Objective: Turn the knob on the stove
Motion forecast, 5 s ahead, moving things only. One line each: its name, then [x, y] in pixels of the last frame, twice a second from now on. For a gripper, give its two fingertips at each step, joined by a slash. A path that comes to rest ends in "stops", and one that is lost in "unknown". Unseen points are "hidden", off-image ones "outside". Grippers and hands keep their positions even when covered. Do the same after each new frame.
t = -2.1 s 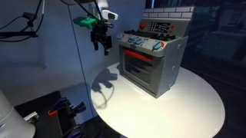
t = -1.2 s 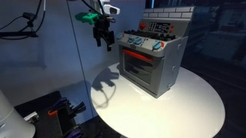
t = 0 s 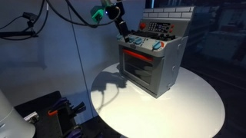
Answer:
gripper: [127, 42]/[123, 36] [129, 44]/[125, 36] [130, 43]/[127, 35] [133, 41]/[131, 32] [136, 42]/[135, 32] [137, 44]/[136, 33] [137, 44]/[137, 35] [137, 44]/[137, 36] [138, 44]/[138, 38] stops

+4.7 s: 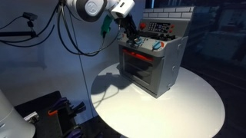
gripper: [138, 42]/[138, 38] [138, 42]/[138, 38] [139, 41]/[139, 38] [140, 40]/[140, 39] [140, 40]/[140, 39] [140, 40]/[140, 38] [140, 39]/[139, 38] [140, 39]/[139, 38] [145, 29]/[140, 27] [141, 26]/[131, 23] [133, 28]/[124, 24]

